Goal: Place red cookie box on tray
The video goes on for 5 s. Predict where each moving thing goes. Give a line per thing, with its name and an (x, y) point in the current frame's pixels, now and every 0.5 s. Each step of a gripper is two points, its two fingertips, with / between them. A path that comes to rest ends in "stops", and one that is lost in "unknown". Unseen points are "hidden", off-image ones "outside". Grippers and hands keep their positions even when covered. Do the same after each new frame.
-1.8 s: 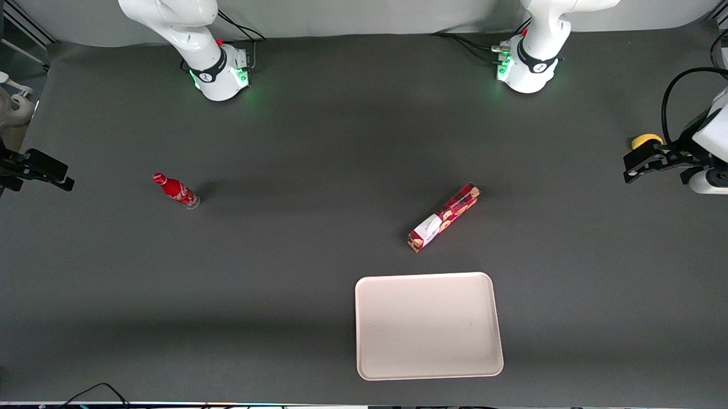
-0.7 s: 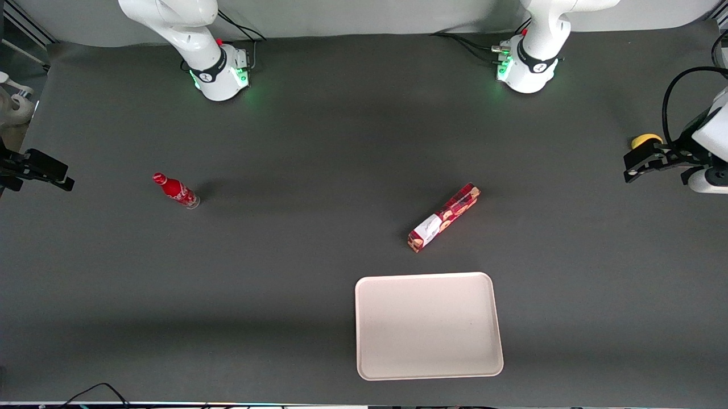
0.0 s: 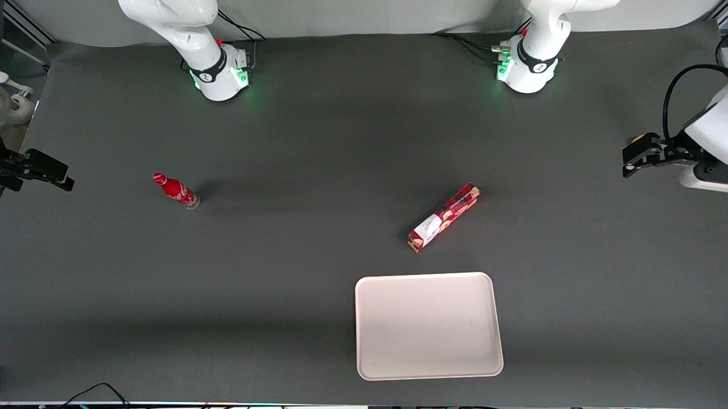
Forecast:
gripper: (625, 173)/(678, 180) (593, 161)/(642, 177) (521, 166)/(561, 185) (474, 179)/(505, 200) (451, 193)/(480, 213) (430, 196)/(455, 215) (431, 199)/(454, 220) (429, 205)/(451, 224) (435, 212)/(446, 221) (441, 222)/(445, 226) (447, 213)/(452, 216)

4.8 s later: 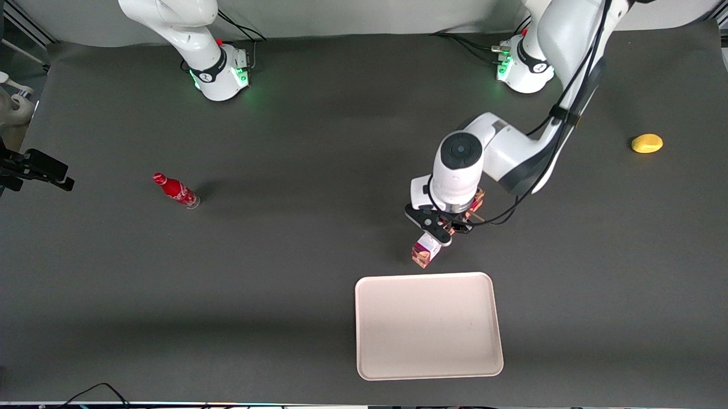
red cookie box: (449, 227) (456, 228) (462, 230) (469, 231) (478, 272) (484, 301) (482, 310) (480, 319) stops
gripper: (445, 224)/(449, 227) (452, 190)/(457, 193) (449, 186)/(455, 188) (459, 229)/(466, 230) (461, 278)/(467, 279) (476, 300)/(481, 300) (478, 316)/(483, 316) (473, 321)/(483, 321) (466, 321)/(498, 320) (476, 323)/(512, 324) (511, 265)/(556, 268)

